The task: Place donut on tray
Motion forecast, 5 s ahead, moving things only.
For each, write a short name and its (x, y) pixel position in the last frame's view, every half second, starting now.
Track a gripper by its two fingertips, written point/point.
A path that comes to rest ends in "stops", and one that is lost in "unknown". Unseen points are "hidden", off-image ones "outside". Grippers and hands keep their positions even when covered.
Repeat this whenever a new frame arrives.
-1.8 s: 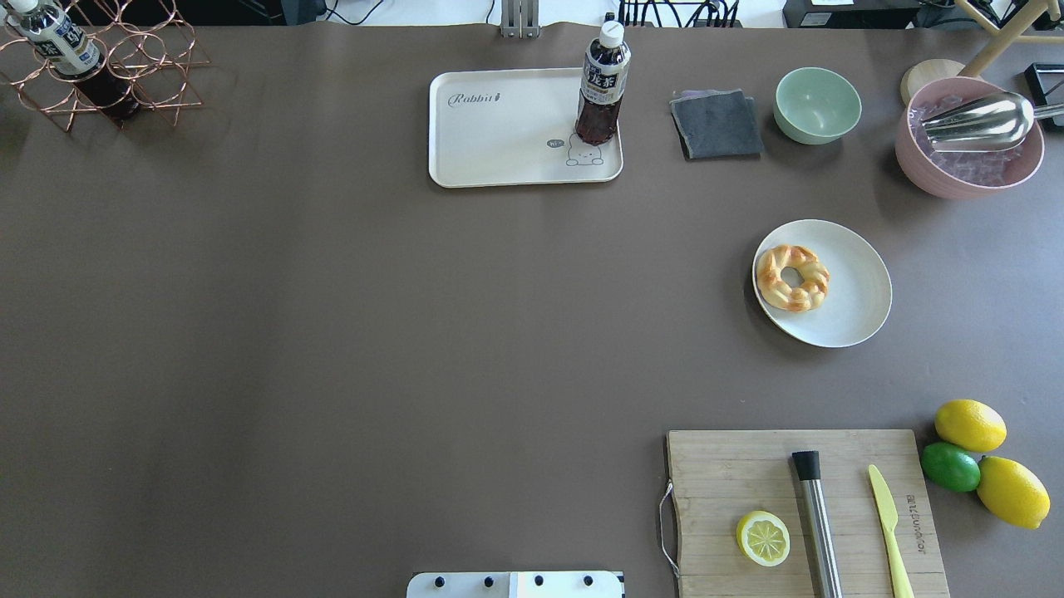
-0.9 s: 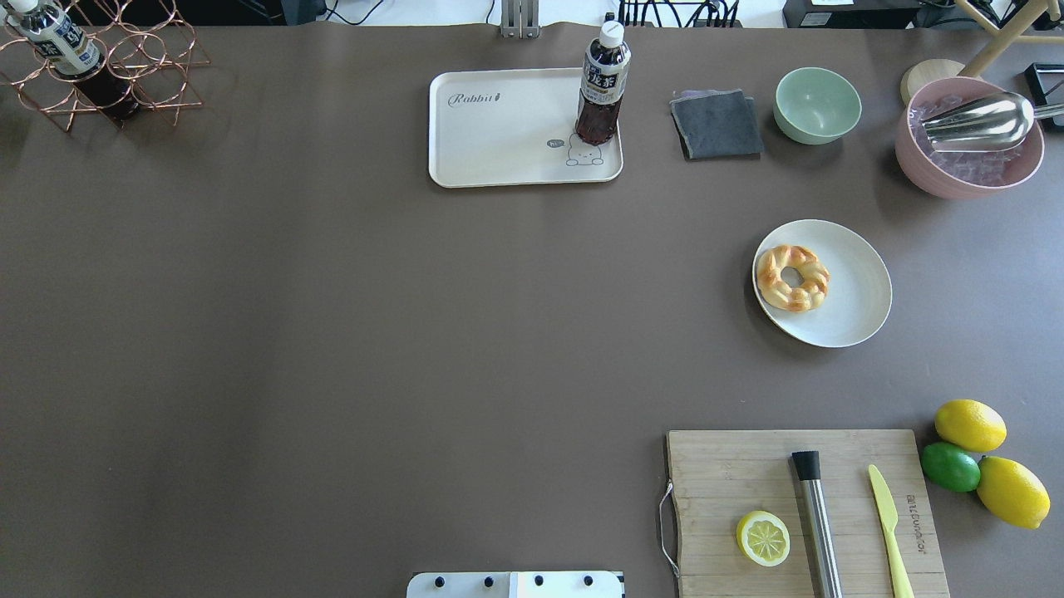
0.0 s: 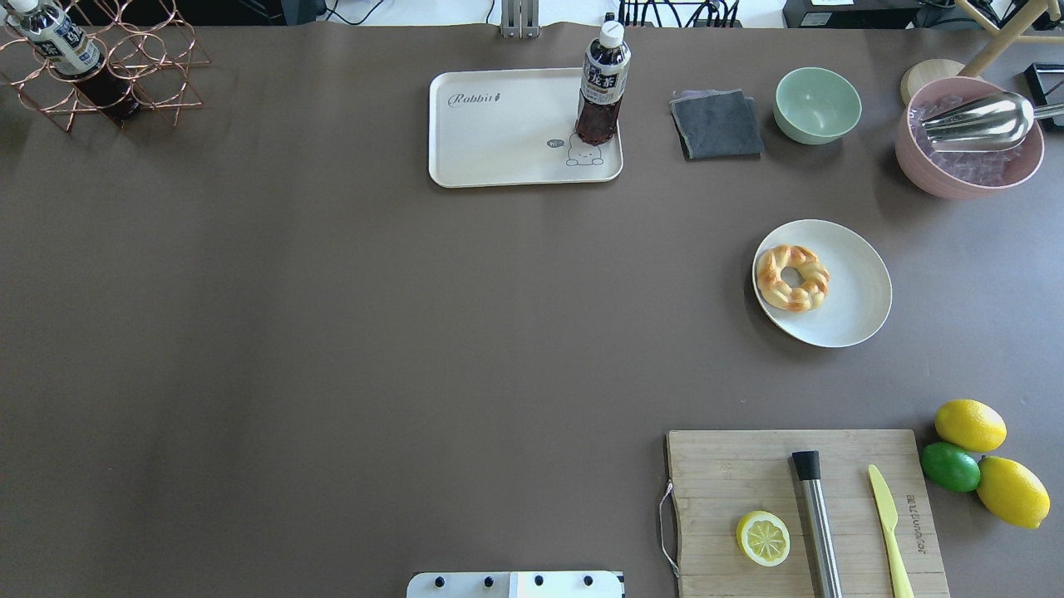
braided golden donut: (793, 277) (793, 277) (793, 277) (793, 277) (793, 277) (793, 277) (793, 277) (791, 277) (760, 275) (689, 266) (564, 247)
round white plate: (821, 282) (821, 282) (821, 282) (821, 282) (821, 282) (821, 282) (821, 282) (820, 282) (787, 273) (712, 259) (583, 242)
robot's right gripper: outside outside outside outside (1005, 237)/outside (890, 268)/(945, 271) (865, 288)/(916, 292) (869, 298)/(886, 299) (863, 290)/(865, 291) (785, 253)/(787, 254) (665, 234)/(667, 234)

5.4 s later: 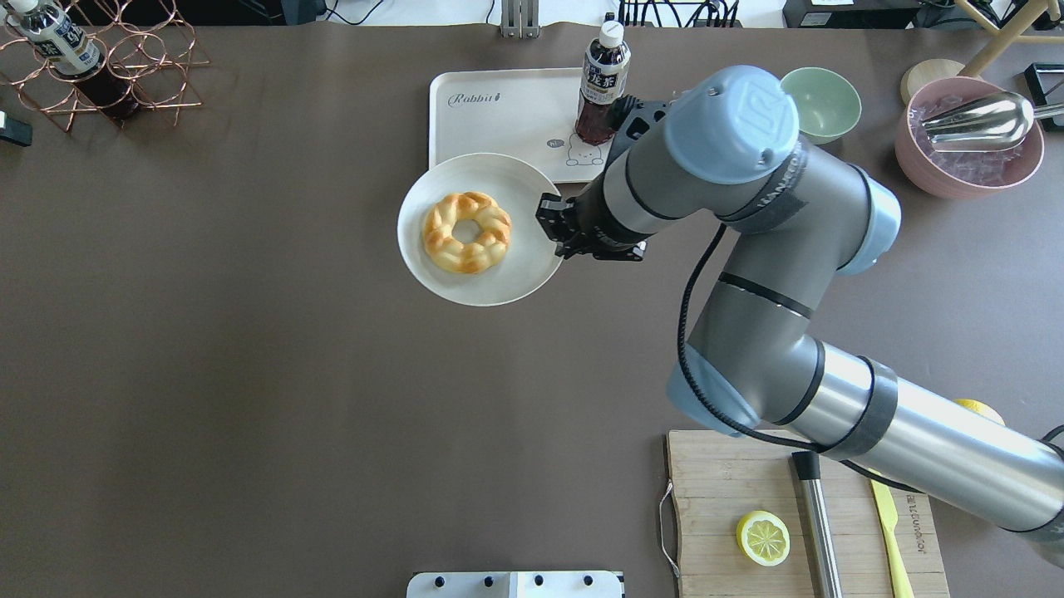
braided golden donut: (467, 233) (339, 252) (262, 244) (252, 238) (250, 232) (250, 231) (252, 231) (295, 201) (355, 159) (415, 116) (472, 104)
round white plate: (482, 229) (351, 251) (274, 243) (263, 238) (260, 232) (262, 231) (263, 231) (306, 199) (368, 154) (430, 109) (484, 95)
robot's left gripper: outside/(23, 139) (57, 183)/(114, 163) (134, 221)/(189, 206) (158, 229)/(199, 219) (174, 232)/(204, 225) (187, 232)/(203, 228) (195, 230)/(196, 230) (197, 229)/(199, 229) (272, 174)/(273, 173) (370, 146)/(371, 144) (452, 138)/(453, 137)
robot's right gripper: (563, 248)/(565, 249) (440, 279)/(442, 280) (357, 274)/(359, 276) (347, 269)/(350, 271) (348, 263)/(351, 264) (350, 261)/(352, 263) (351, 261)/(354, 262) (360, 236)/(388, 252) (507, 186)/(578, 208) (709, 159)/(775, 157) (873, 164)/(935, 152)

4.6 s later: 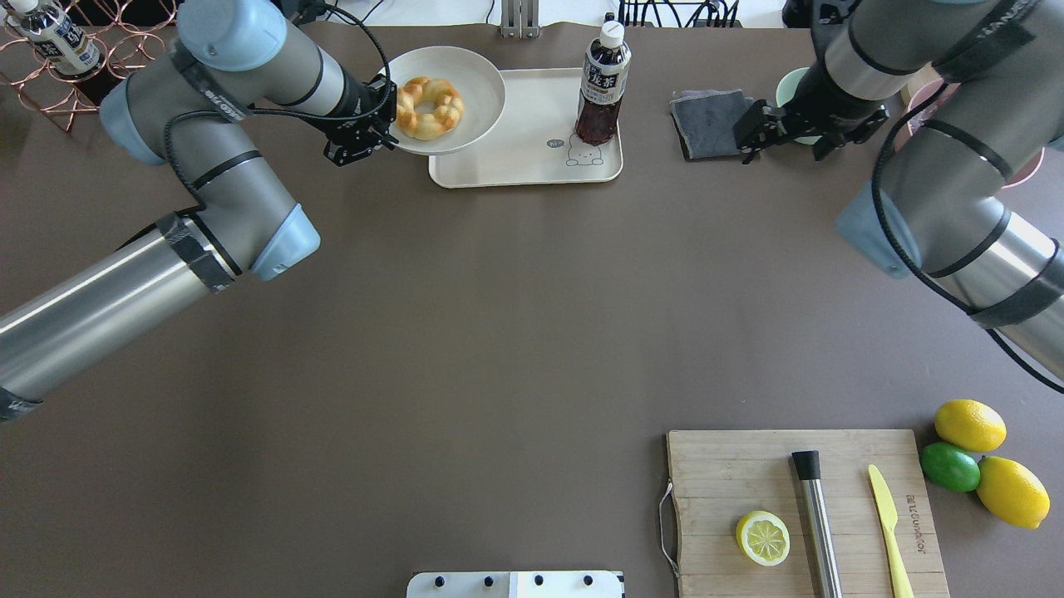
braided golden donut: (427, 108) (483, 103) (499, 107) (503, 119) stops
round white plate: (442, 100) (494, 93) (510, 98) (513, 111) stops
robot's left gripper: (391, 143)/(392, 142) (462, 138)/(463, 136) (468, 142)/(469, 140) (455, 154)/(474, 134) (333, 188)/(382, 156) (104, 193)/(161, 181) outside outside outside outside outside
robot's right gripper: (746, 157)/(812, 153) (894, 167)/(955, 154) (952, 180)/(1011, 164) (1005, 178)/(1061, 160) outside outside outside stops

